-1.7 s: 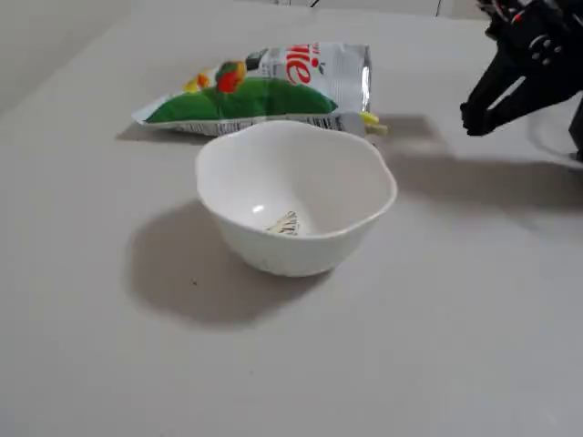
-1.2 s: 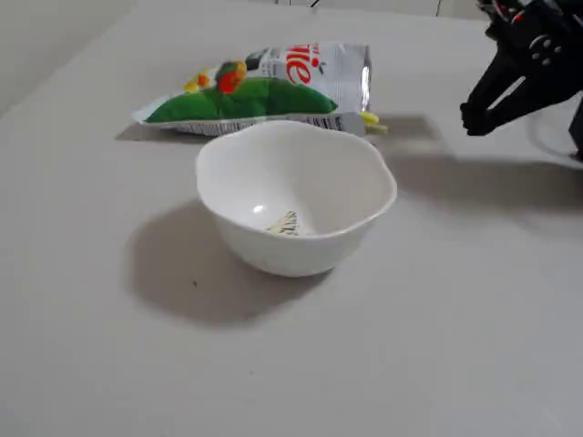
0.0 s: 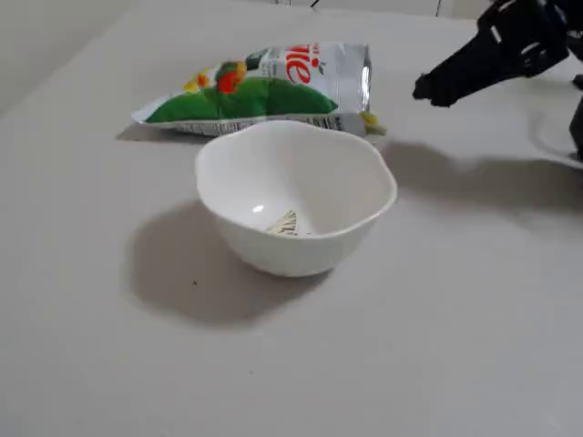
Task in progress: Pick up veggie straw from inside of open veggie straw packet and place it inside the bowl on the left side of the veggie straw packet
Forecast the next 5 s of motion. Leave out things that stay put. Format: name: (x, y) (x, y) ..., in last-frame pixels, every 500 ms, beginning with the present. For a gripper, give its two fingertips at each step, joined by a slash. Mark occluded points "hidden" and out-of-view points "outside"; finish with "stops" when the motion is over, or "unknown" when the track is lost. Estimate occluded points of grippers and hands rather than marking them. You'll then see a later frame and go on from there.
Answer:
yellow veggie straw: (355, 111) (355, 111) (351, 110) (354, 113) (354, 113) (354, 113) (354, 113) (376, 88) (379, 78) (362, 90) (324, 126)
black robot gripper: (416, 95)/(435, 102) (386, 93)/(404, 95) (359, 101)/(383, 100) (359, 107)/(379, 105) (357, 111)/(370, 111) (356, 112)/(366, 113) (357, 114)/(365, 116) (375, 90)/(382, 95) (376, 79)/(384, 87) (360, 90)/(368, 99) (322, 127)/(329, 137)

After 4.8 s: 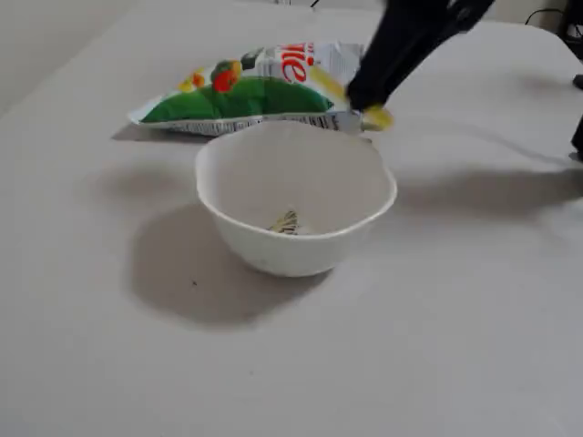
yellow veggie straw: (352, 96) hidden (295, 220) stops
black robot gripper: (350, 96)/(358, 106) (306, 152)/(326, 152) (332, 111)/(352, 117) (384, 60)/(395, 73) (429, 38)/(436, 50) (456, 55)/(461, 67) (454, 116)/(460, 131) (454, 122)/(459, 137) stops

